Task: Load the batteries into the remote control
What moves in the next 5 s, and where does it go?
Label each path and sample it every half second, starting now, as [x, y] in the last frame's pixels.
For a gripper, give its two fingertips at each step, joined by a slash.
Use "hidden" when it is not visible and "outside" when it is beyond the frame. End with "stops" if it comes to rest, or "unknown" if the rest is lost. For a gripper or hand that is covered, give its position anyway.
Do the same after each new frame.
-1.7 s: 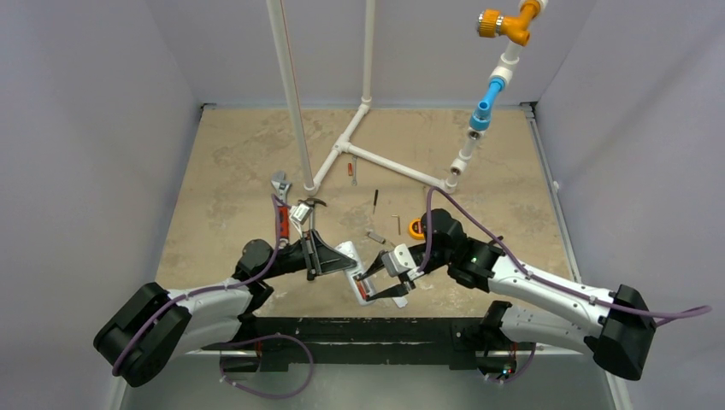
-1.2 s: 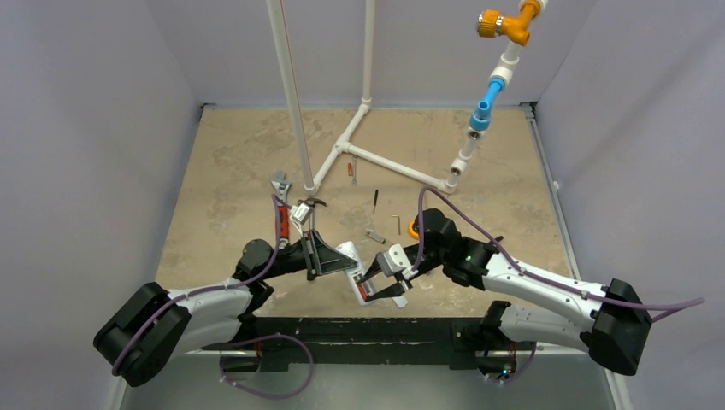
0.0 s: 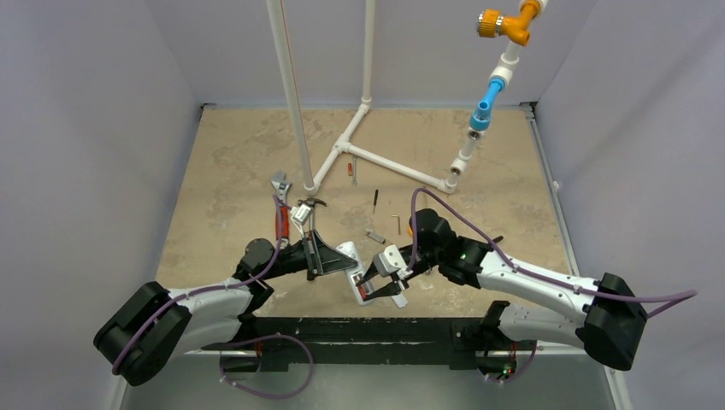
robot's right gripper: [362, 298]/[356, 286] [361, 296]/[355, 284] [358, 293]/[354, 282] [356, 289]/[353, 281] [354, 280]/[352, 273] [354, 279]/[352, 272] [358, 274]/[356, 260] [371, 270]/[380, 247] [371, 278]/[383, 277] [370, 277]/[379, 275] [362, 283]/[369, 280]

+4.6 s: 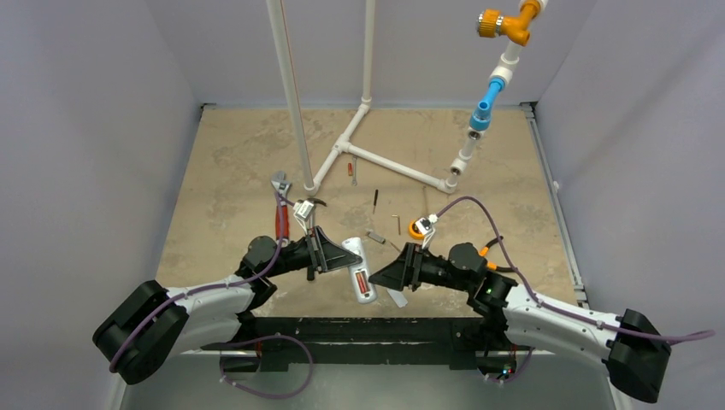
robot's right gripper: [369, 278]/[377, 276] [361, 284]/[367, 281] [358, 288]/[363, 286] [354, 291]/[357, 289] [349, 293]/[355, 288] [352, 281]/[356, 278] stops

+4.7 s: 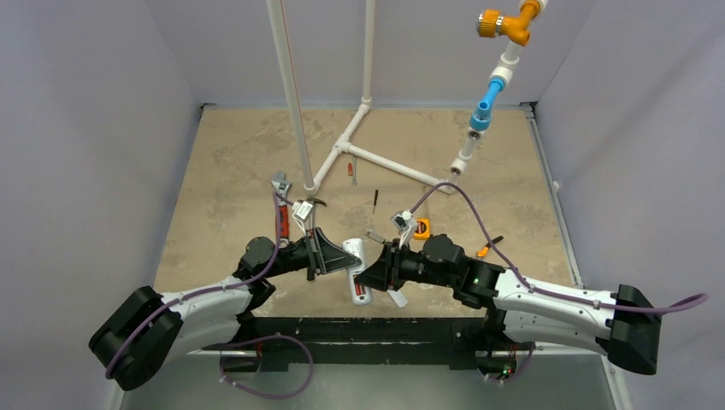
white remote control: [357, 272] [348, 267] [340, 262] [330, 264] [323, 273] stops
red battery: [358, 285] [351, 281] [343, 277] [334, 278] [326, 285] stops
small silver wrench: [355, 171] [355, 171] [355, 171] [355, 171] hidden [355, 171] [355, 171] [355, 171] [355, 171] [357, 174] [364, 190]
robot's left gripper: [360, 259]/[360, 259] [361, 259]/[361, 259] [359, 259]/[359, 259] [326, 248]/[327, 248] [322, 261]/[324, 260] stops
robot's right gripper: [356, 278]/[361, 276] [358, 278]/[368, 271] [373, 238]/[390, 230] [356, 208]/[378, 203] [336, 180]/[347, 178] [334, 173]/[343, 171] [339, 164]/[349, 162] [345, 167]/[354, 166] [346, 168]/[352, 167] [352, 168]/[356, 167] [365, 188]/[369, 186]

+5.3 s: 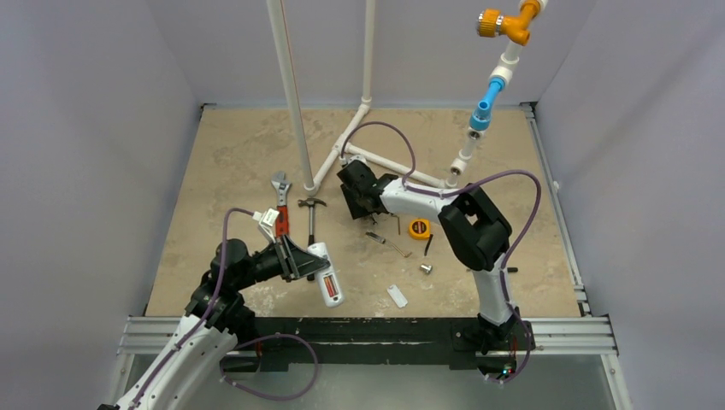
red battery: hidden hidden hidden hidden hidden hidden hidden hidden hidden [372, 216] [379, 260]
robot's right gripper: [358, 212]/[371, 206] [358, 215]/[371, 209] [355, 218]/[364, 213] [354, 216]/[367, 210] [357, 214]/[367, 210] [362, 215]/[370, 211] [361, 216]/[365, 214] [360, 217]/[366, 214] [362, 218]/[364, 217] [377, 220]/[379, 218] [382, 265]/[383, 262]

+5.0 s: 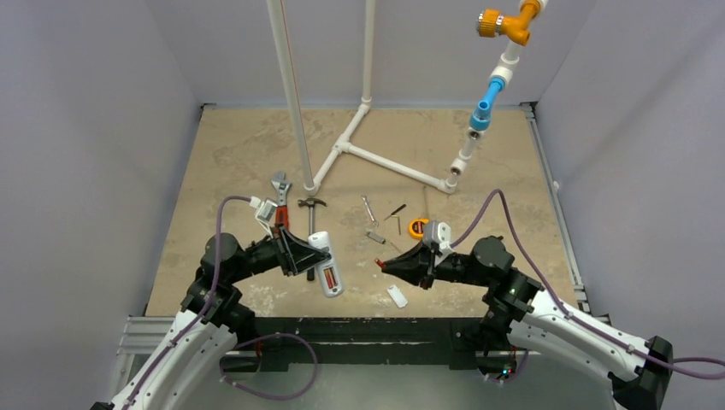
red battery: [328, 277] [328, 275] [326, 282] [332, 269] [330, 265] stops
red battery: [379, 263] [379, 298] [378, 291] [366, 253] [343, 258] [330, 258] stops
robot's right gripper: [382, 268]/[382, 265] [382, 299]/[381, 296] [381, 293]/[380, 289] [368, 259]/[369, 256] [334, 259]/[335, 258] stops

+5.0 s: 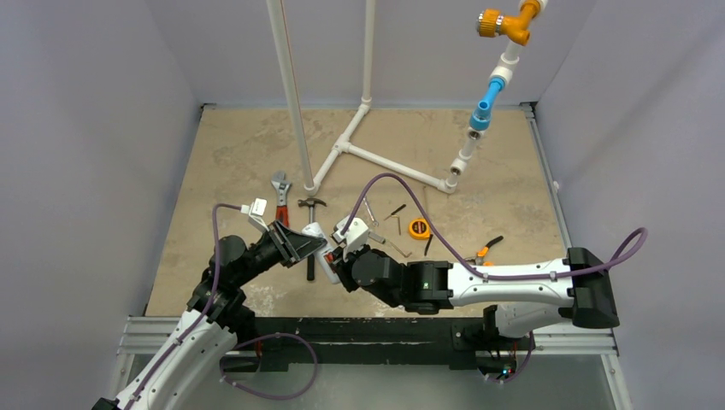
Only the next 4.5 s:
white remote control: [323, 253] [324, 253] [324, 254] [324, 254] [324, 254] [326, 255] [335, 265] [344, 277] stops
red battery: [327, 262] [328, 262] [330, 262] [330, 262] [330, 263] [331, 265] [338, 277] [345, 290] stops
red battery: [331, 259] [332, 258] [332, 257] [332, 259] [333, 261] [335, 264] [342, 275] [350, 290] stops
robot's left gripper: [323, 241]/[325, 239] [324, 241]/[325, 240] [324, 242]/[326, 240] [325, 241]/[326, 239] [325, 241]/[326, 239] [325, 242]/[326, 241] [335, 251]/[335, 251] [347, 264]/[348, 264] stops
robot's right gripper: [331, 262]/[334, 259] [330, 257]/[333, 255] [329, 255]/[332, 253] [330, 257]/[333, 254] [329, 259]/[335, 254] [330, 258]/[340, 248] [364, 255]/[368, 236] [362, 284]/[360, 273] [353, 290]/[350, 279] [351, 288]/[349, 278]

